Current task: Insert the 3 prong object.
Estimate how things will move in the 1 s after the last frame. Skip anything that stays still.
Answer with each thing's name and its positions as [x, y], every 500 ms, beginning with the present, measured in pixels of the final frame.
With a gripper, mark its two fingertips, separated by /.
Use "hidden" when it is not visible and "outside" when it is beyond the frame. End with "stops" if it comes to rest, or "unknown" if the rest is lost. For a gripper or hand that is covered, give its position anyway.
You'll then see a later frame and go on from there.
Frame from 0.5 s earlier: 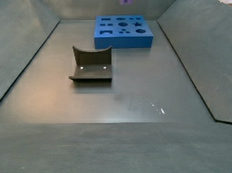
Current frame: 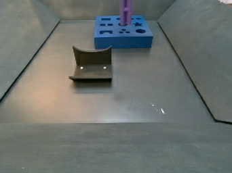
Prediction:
purple three-prong peg: [126, 11] [125, 16] [125, 17]
robot gripper: outside [117, 0]/[134, 0] [117, 5]/[134, 5]

